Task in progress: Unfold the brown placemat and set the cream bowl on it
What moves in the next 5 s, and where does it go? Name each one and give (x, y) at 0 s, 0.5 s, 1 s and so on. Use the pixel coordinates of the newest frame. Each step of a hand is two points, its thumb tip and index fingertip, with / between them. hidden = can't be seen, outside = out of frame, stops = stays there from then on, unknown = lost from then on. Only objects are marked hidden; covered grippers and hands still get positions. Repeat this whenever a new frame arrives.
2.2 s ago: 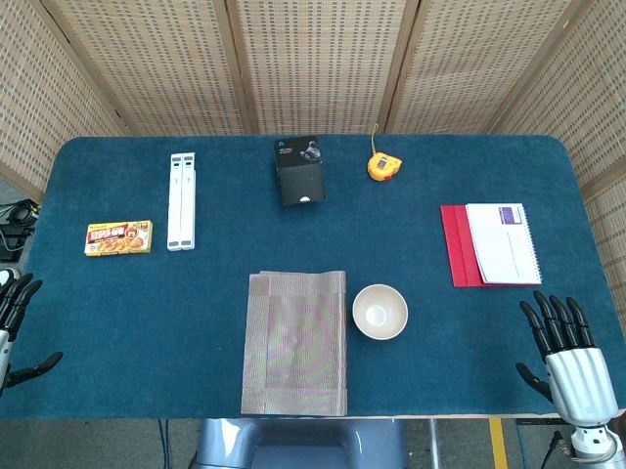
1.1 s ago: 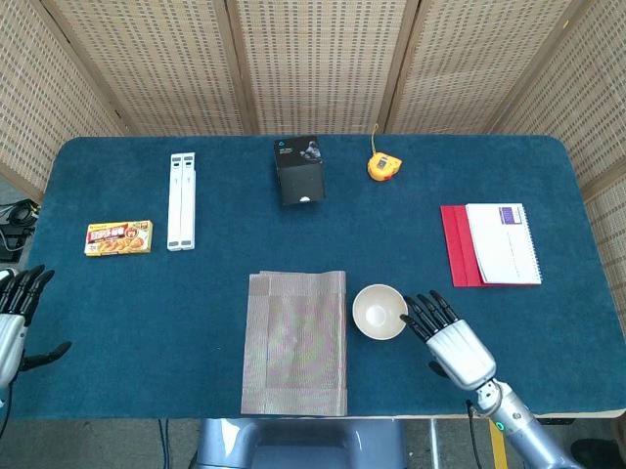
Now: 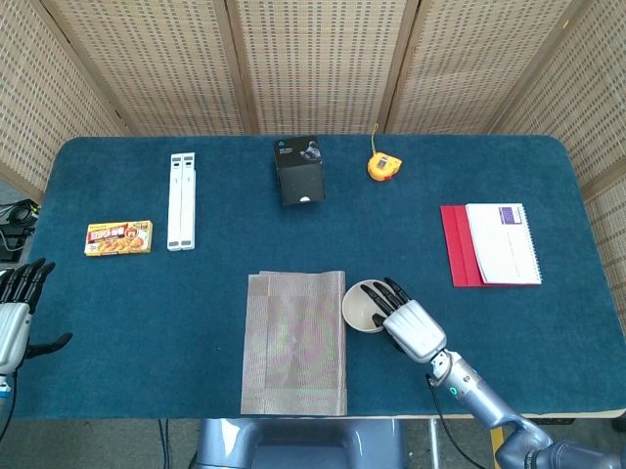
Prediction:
cream bowl: (370, 306) (378, 253) (395, 212) (393, 228) (410, 250) (408, 239) stops
right robot hand: (387, 333)/(376, 319) (402, 270)/(394, 257) (418, 223)/(412, 207) (412, 237)/(406, 223) (430, 276)/(408, 223) (421, 315)/(391, 272) (356, 337)/(324, 319) (297, 352)/(273, 340) (261, 352)/(244, 344) (248, 352)/(236, 347) (248, 350)/(238, 344)

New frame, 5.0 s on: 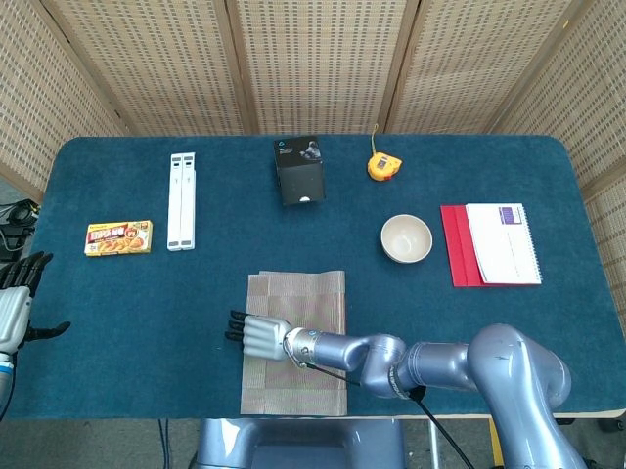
brown placemat: (294, 343) (294, 343) (294, 343) (294, 343) (297, 344) (304, 343) (308, 343) (311, 342) (313, 341) (314, 339) (317, 335)
right robot hand: (248, 350)/(238, 344) (245, 355)/(235, 349) (241, 360)/(230, 355) (238, 362)/(227, 357) (239, 364)/(223, 358) (247, 365)/(225, 359) (253, 365)/(229, 359) (258, 363)/(233, 358) (261, 361)/(236, 355) (269, 353)/(253, 342) (335, 320)/(320, 305)

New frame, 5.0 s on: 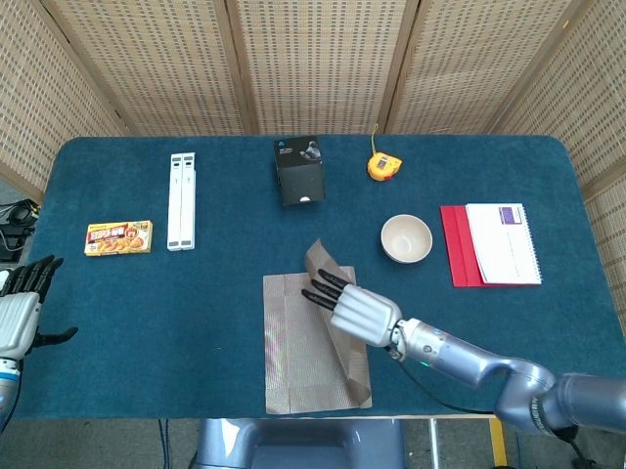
brown placemat: (317, 335) (347, 333) (365, 335) (370, 336) (370, 336) (370, 336) (370, 336) (371, 336) (373, 336) (377, 336) (382, 334)
left robot hand: (76, 329)/(62, 260) (71, 328)/(54, 257) (71, 329)/(53, 259) (89, 326)/(80, 256) (163, 330)/(187, 272) (231, 342)/(277, 307) (258, 350)/(304, 328) (270, 352)/(316, 333) (277, 349)/(322, 333) (279, 348)/(322, 332) (285, 346)/(322, 330)
right robot hand: (335, 320)/(320, 305) (414, 320)/(406, 312) (445, 328)/(425, 307) (479, 328)/(449, 281) (502, 323)/(492, 260) (508, 321)/(512, 255) stops

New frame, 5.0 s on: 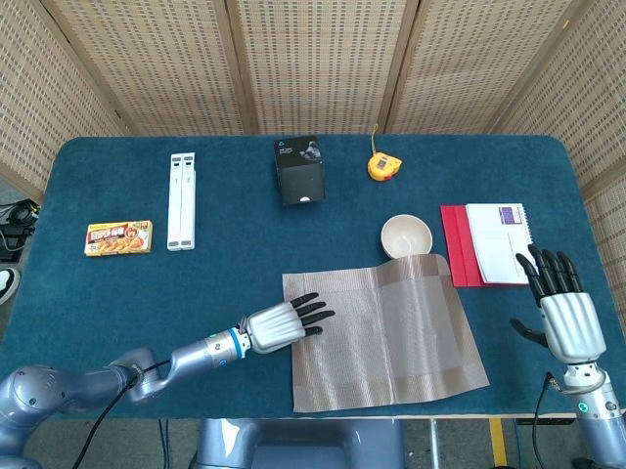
brown placemat: (382, 334) (382, 334) (380, 333) (358, 333) (328, 336) (314, 338) (307, 338) stops
left robot hand: (285, 346)/(322, 330) (291, 343)/(314, 334) (292, 338)/(307, 331) (270, 332)/(283, 323) (237, 334)/(251, 326) (222, 338)/(236, 330) (209, 343)/(233, 328) (185, 317)/(212, 275) (142, 278)/(146, 214) (110, 271)/(96, 201) (105, 269)/(88, 199)
right robot hand: (511, 320)/(516, 255) (509, 321)/(515, 255) (507, 322)/(512, 257) (505, 324)/(509, 259) (503, 327)/(505, 261) (501, 327)/(503, 262) (501, 327)/(502, 262) (499, 326)/(498, 261) (487, 316)/(478, 251) (452, 296)/(439, 240) (419, 279)/(406, 241)

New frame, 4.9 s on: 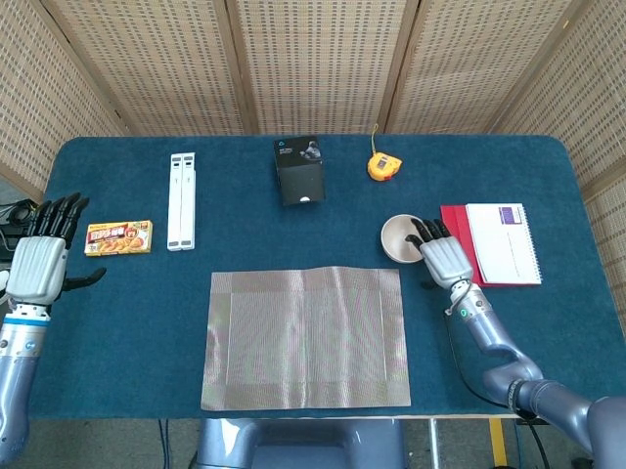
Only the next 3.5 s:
cream bowl: (406, 238) (401, 237) (380, 242) (336, 274) (291, 329) (292, 336) (302, 335) (301, 334)
left robot hand: (105, 270)/(88, 199) (105, 269)/(88, 199) (108, 270)/(93, 200) (111, 271)/(95, 201) (111, 272)/(97, 201) (111, 273)/(97, 202) (111, 273)/(96, 203) (98, 286)/(80, 216)
right robot hand: (422, 283)/(407, 237) (409, 263)/(403, 249) (397, 262)/(391, 250) (358, 295)/(351, 283) (314, 341)/(303, 331) (317, 347)/(299, 334) (357, 343)/(317, 316) (446, 320)/(413, 270)

